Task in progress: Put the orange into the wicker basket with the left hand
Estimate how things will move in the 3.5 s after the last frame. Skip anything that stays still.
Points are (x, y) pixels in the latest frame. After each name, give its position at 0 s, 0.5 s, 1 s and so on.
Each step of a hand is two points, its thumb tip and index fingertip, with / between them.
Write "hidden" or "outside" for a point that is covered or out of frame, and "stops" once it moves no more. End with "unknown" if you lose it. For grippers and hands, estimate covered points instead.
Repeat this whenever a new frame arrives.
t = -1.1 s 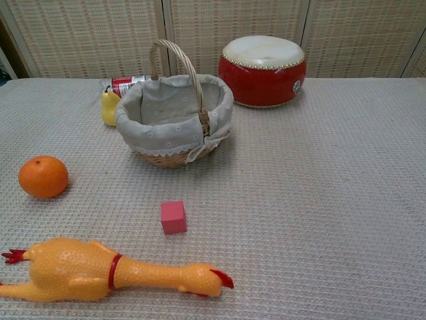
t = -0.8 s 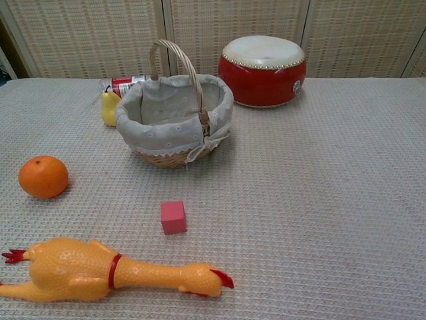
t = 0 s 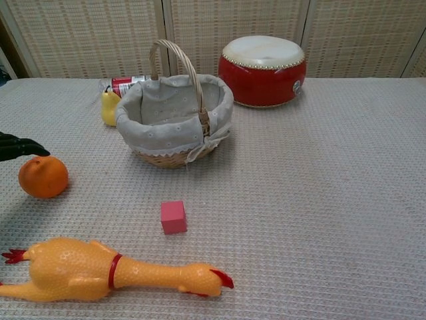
orange: (43, 177) (43, 177) (37, 178) (47, 121) (124, 89) (163, 90) (193, 113) (195, 117)
left robot hand: (0, 203)/(50, 154) (39, 199)/(86, 154) (42, 189)/(65, 173) (54, 127)/(73, 107) (130, 95)/(147, 74) (170, 96)/(184, 75) (157, 84)/(171, 52) (39, 108)/(66, 50)

